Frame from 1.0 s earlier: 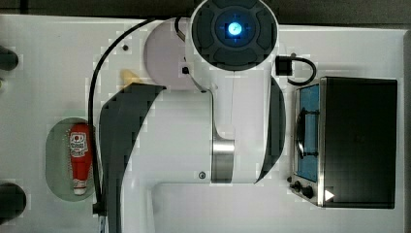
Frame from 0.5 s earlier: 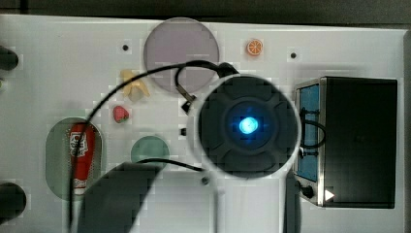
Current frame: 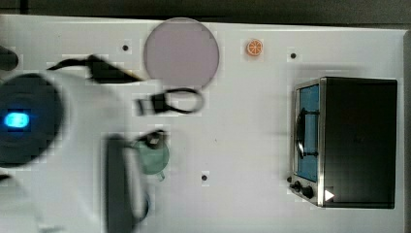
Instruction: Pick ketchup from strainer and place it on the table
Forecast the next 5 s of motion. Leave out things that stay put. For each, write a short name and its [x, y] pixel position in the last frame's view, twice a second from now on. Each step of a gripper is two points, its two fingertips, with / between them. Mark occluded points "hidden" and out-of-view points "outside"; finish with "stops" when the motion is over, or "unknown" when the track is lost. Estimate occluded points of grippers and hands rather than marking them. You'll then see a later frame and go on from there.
red ketchup bottle: hidden [81, 156] [82, 156] [85, 156] hidden [86, 158] [79, 157] [72, 145] hidden [189, 116] hidden
gripper: [149, 132]/[110, 112] [67, 157]/[28, 153] [62, 156]/[28, 157] [82, 151]/[52, 151] [94, 148]/[67, 146] [89, 149]/[70, 148] [74, 161]/[54, 156] [53, 142]/[26, 136] [116, 114]/[91, 108] [218, 98]/[198, 88] [254, 117]/[237, 106]

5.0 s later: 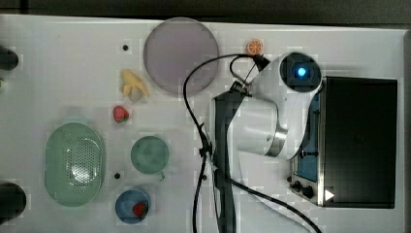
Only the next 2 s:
gripper: [255, 114]/[238, 103] [226, 128]/[208, 118] [225, 134]/[200, 121] [244, 120]/[216, 102] [262, 96]/[229, 64]

